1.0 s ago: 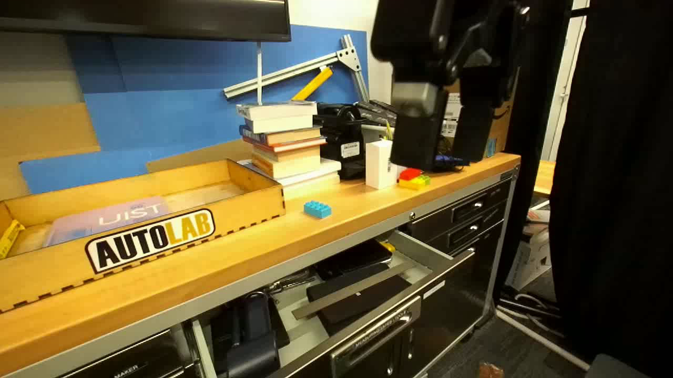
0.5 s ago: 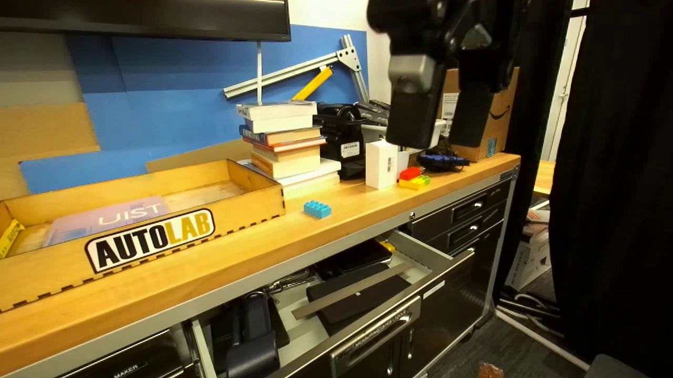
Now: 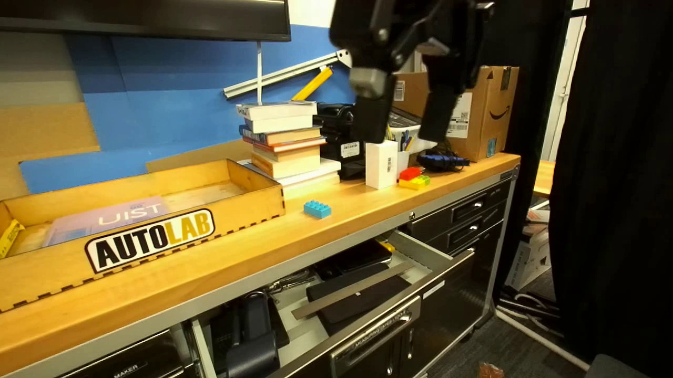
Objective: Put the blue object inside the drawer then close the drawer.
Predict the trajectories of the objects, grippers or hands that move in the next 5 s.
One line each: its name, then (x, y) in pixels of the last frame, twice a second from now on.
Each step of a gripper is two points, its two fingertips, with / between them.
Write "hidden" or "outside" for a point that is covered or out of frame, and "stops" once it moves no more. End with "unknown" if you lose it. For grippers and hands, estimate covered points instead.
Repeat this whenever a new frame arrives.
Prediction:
blue toy brick: (318, 210) (318, 210) (318, 210) (318, 210) (318, 210) (318, 210) (318, 210) (310, 209) (318, 220) (334, 252) (336, 280)
gripper: (430, 139)/(371, 140) (324, 138)/(269, 144) (298, 157)/(254, 167) (319, 170)/(283, 180) (327, 184)/(295, 193) (328, 197)/(297, 207) (328, 206)/(304, 213) (320, 210)/(308, 213) (316, 216)/(302, 221) (341, 250)/(327, 256) (342, 279)/(328, 286)

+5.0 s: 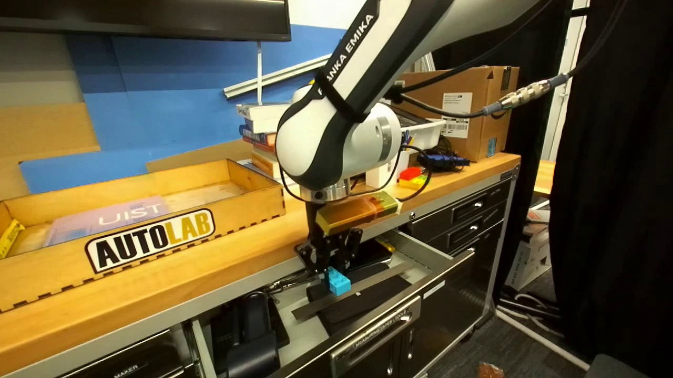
blue toy brick: (336, 280) (338, 295) (338, 296) (338, 296) (337, 295) (331, 290) (315, 275) (305, 267) hidden hidden hidden
black drawer with metal handle: (332, 310) (332, 310) (332, 310) (332, 310) (332, 309) (325, 307) (309, 301) (296, 295) (291, 292) stops
gripper: (342, 279)/(328, 286) (354, 279)/(322, 293) (386, 276)/(348, 290) (426, 273)/(384, 290) (438, 303)/(405, 319) (406, 319)/(397, 323) (374, 299)/(373, 299) (346, 279)/(345, 279) (337, 278)/(335, 279) (336, 263)/(306, 270) (351, 225)/(299, 236)

